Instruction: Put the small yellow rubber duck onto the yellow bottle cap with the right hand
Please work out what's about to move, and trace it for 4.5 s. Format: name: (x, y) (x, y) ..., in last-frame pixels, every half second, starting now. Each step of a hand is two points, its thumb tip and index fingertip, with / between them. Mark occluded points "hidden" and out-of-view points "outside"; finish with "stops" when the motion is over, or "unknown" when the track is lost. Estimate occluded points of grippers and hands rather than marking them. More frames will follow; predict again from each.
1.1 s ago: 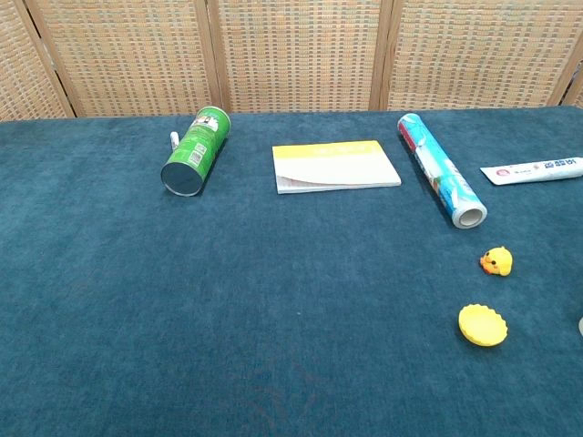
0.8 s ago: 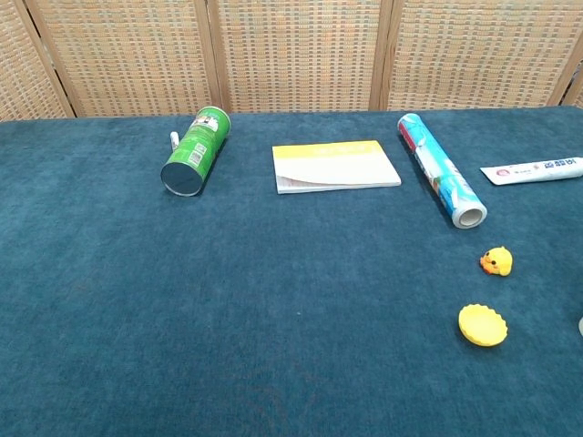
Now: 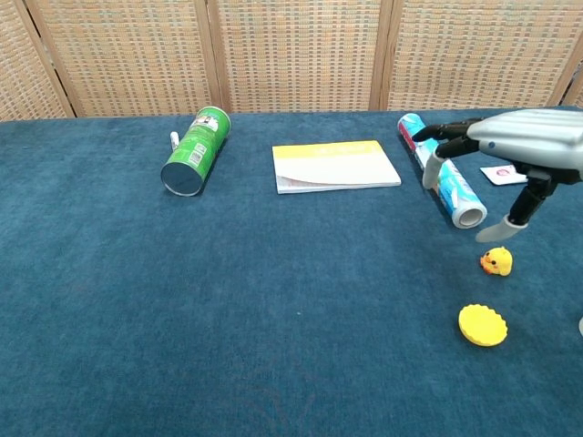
small yellow rubber duck: (496, 261) (496, 261) (496, 261) (487, 247) (473, 252) (465, 285) (468, 305) (476, 316) (480, 321) (482, 321)
right robot hand: (477, 238)/(427, 187) (497, 264)/(452, 229) (509, 273)/(469, 246) (494, 259)/(472, 243) (484, 265)/(457, 249) (480, 300)/(449, 285) (482, 320)/(452, 306) (490, 331)/(460, 316) (493, 324)/(426, 290) (548, 234)/(474, 183)

